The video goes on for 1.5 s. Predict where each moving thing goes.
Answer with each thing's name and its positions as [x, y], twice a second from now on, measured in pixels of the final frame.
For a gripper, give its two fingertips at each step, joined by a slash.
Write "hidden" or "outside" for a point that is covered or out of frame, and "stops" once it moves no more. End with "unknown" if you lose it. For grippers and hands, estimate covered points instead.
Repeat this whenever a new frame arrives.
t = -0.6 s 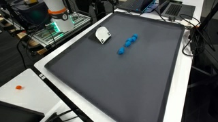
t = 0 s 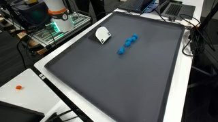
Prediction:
gripper: [104, 6]/[118, 2] [108, 3]/outside [109, 3]/outside unknown

